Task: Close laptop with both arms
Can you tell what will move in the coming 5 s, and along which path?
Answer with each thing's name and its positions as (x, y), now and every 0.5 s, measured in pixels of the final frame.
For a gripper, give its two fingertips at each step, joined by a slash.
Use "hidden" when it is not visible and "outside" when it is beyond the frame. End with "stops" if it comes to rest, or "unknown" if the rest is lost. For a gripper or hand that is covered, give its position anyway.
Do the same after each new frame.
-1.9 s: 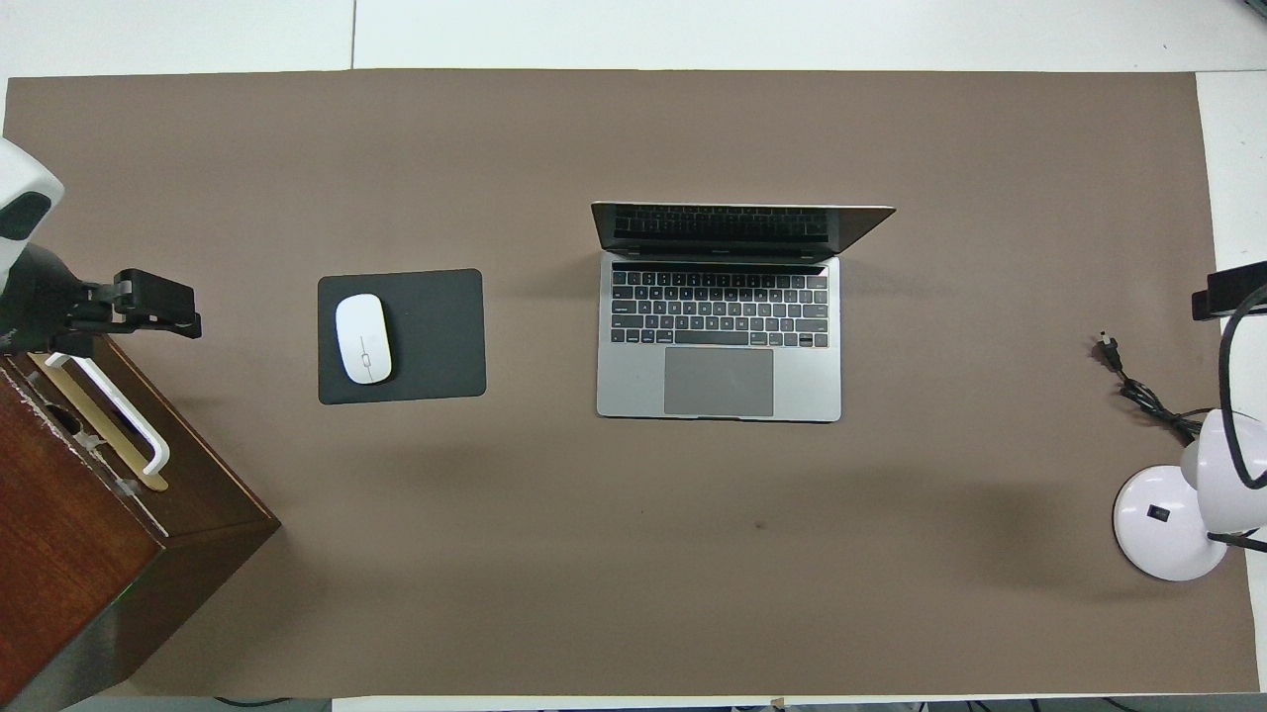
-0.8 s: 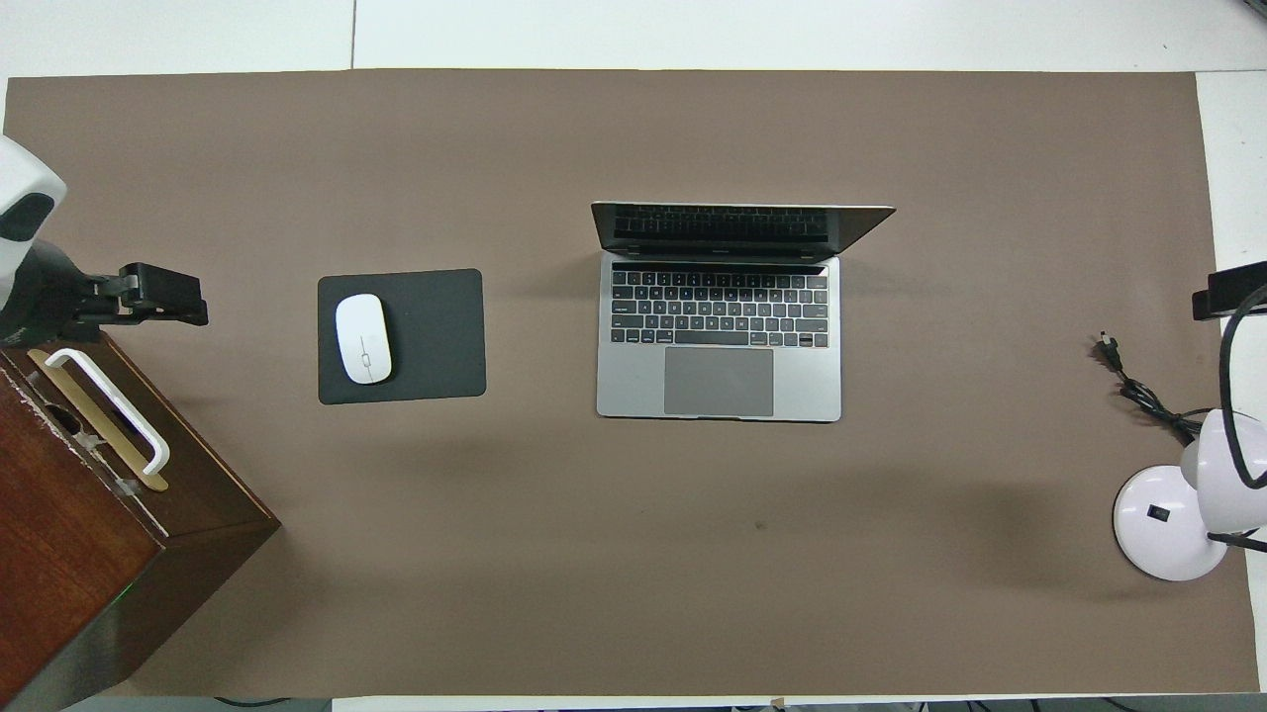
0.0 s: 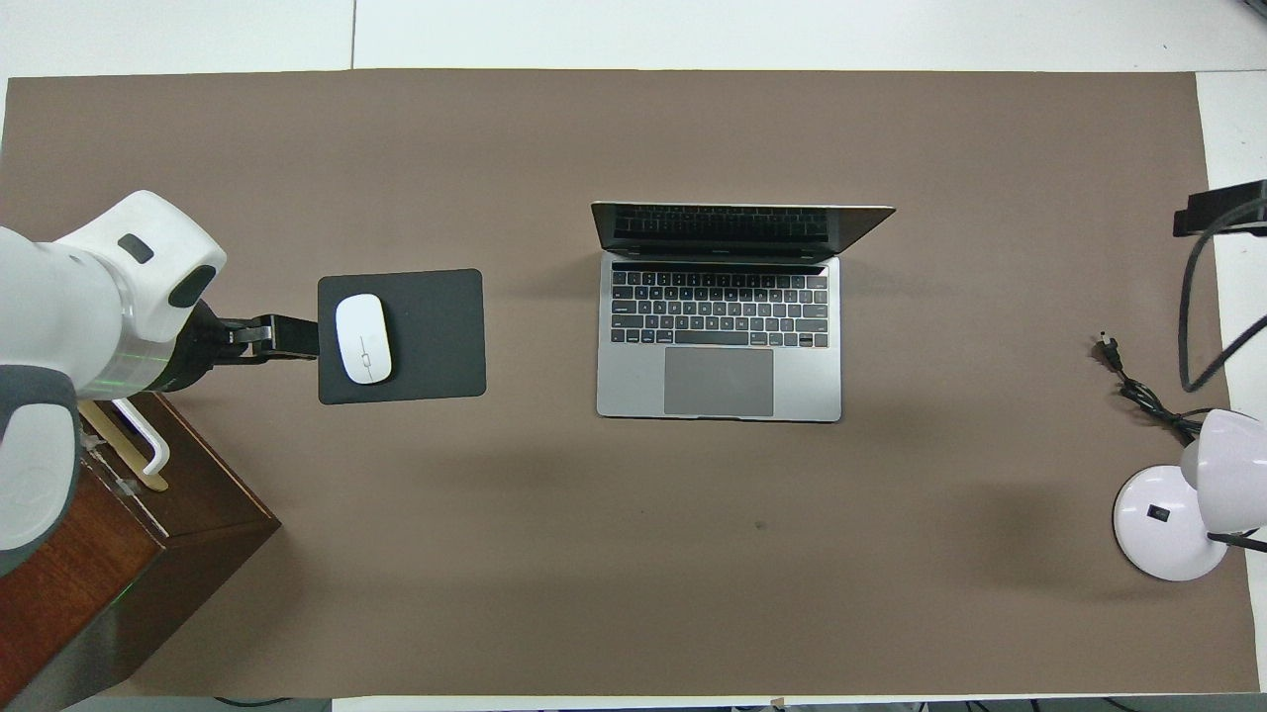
robot's left gripper: (307, 344)/(211, 356) (404, 372)/(309, 375) (436, 382)/(407, 386) (479, 392)/(478, 392) (528, 373)/(527, 373) (570, 380)/(570, 380) (577, 378)/(576, 378) (598, 379)/(598, 379) (602, 380)/(601, 380) (609, 383)/(608, 383) (617, 392)/(617, 392)
robot's right gripper: outside/(1182, 220) (1210, 108)/(1104, 106) (1103, 59)/(1012, 58) (943, 53)/(911, 54) (856, 58)/(855, 58) (804, 71)/(803, 71) (762, 86)/(761, 86) (743, 133)/(742, 133) (735, 165)/(734, 165) (731, 184)/(730, 184) (741, 217)/(740, 217)

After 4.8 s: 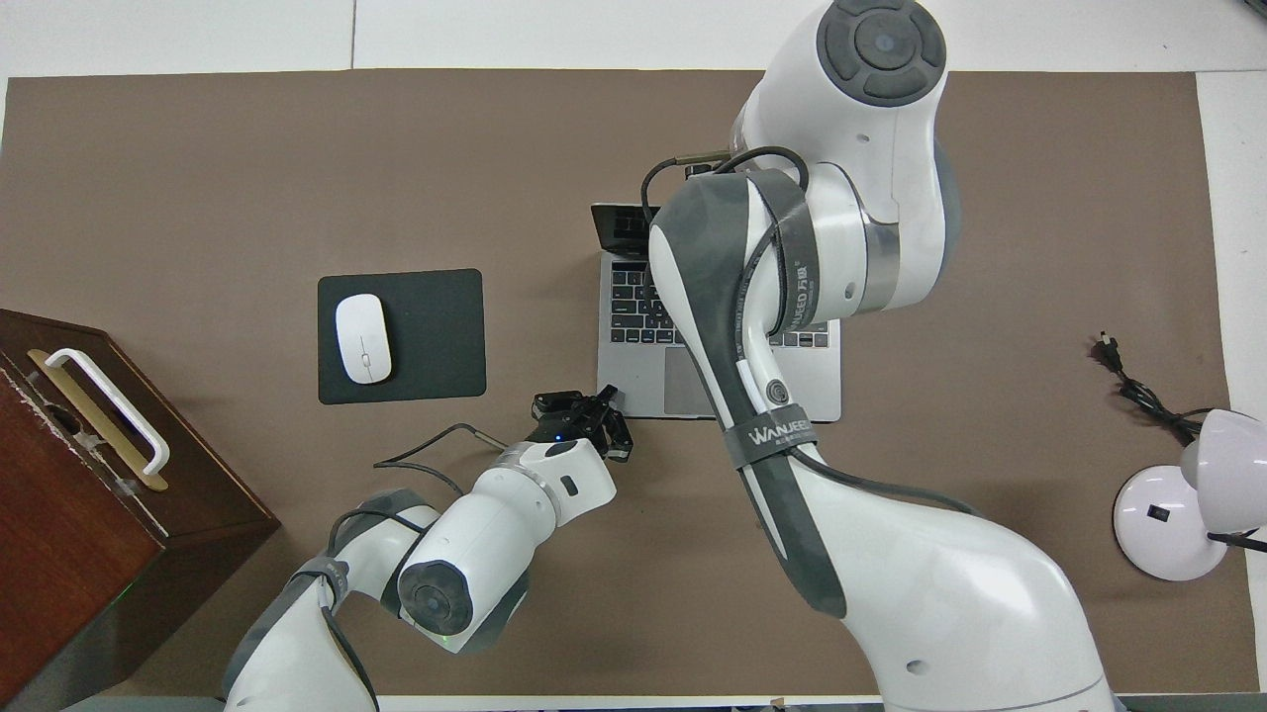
silver laptop: (726, 311) (726, 321) (726, 330) stops
robot's right gripper: (734, 200)/(733, 200) (755, 242)/(754, 242) (762, 279)/(762, 279) (768, 309)/(767, 308) (762, 334)/(761, 334) (762, 352)/(762, 352) (763, 361)/(763, 361) (760, 371)/(760, 371) (758, 377)/(758, 377) stops

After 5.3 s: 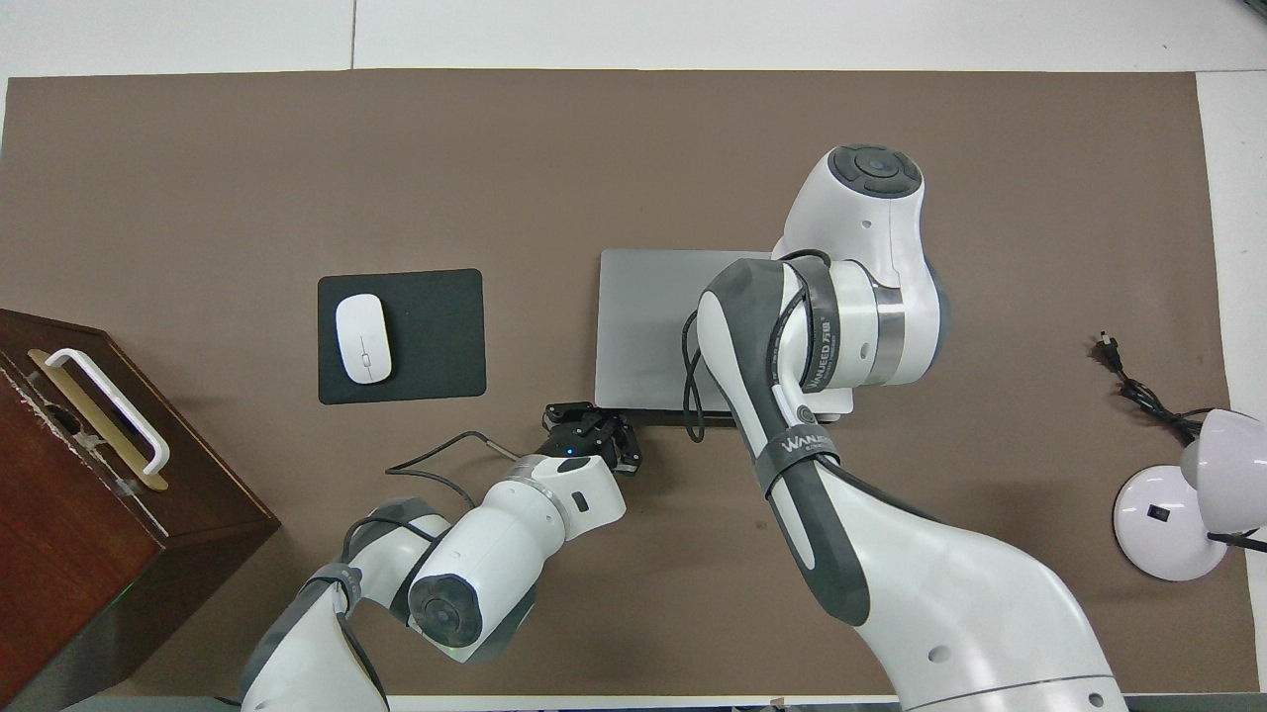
robot's left gripper: (623, 400)/(623, 400) (623, 400)/(623, 400) (629, 406)/(628, 405) (632, 410)/(632, 410) (647, 433)/(647, 433) (671, 454)/(670, 454) (673, 461)/(673, 461) (644, 440)/(643, 439) (568, 384)/(567, 383) (452, 346)/(451, 346) (318, 364)/(296, 361)
robot's right gripper: (755, 380)/(754, 380) (756, 379)/(756, 379) (763, 374)/(762, 374) (797, 355)/(797, 355) (836, 325)/(835, 325) (864, 318)/(864, 318) (940, 279)/(940, 279) (1057, 231)/(1056, 231) (1166, 208)/(1165, 208) (1194, 169)/(1163, 173) (1245, 162)/(1136, 167)

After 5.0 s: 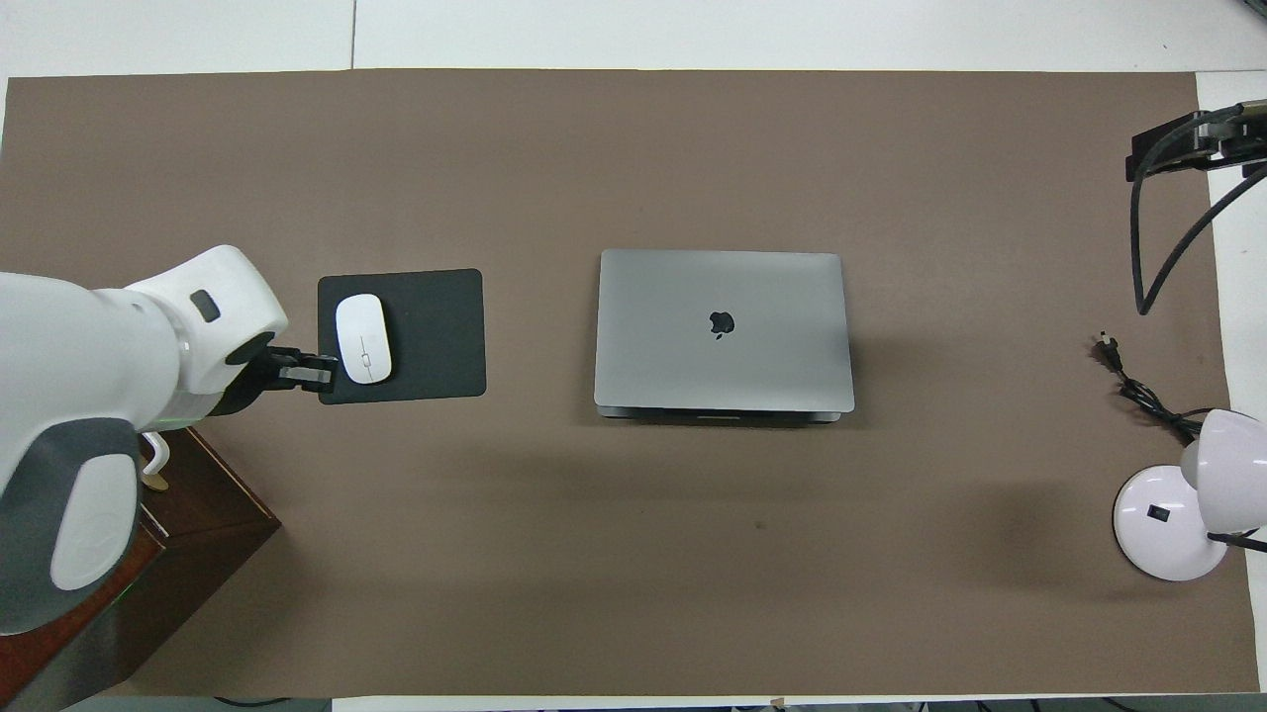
robot's left gripper: (323, 364)/(306, 361) (224, 385)/(133, 383) (166, 384)/(71, 396) (157, 352)/(57, 363) (178, 291)/(78, 296) (187, 295)/(87, 299) (197, 295)/(97, 298) stops
robot's right gripper: (1243, 162)/(1136, 166) outside/(1173, 197) outside/(1243, 256) outside/(1252, 326) outside/(1220, 344) outside/(1231, 359) outside/(1229, 364) outside/(1222, 367) outside/(1212, 380) stops

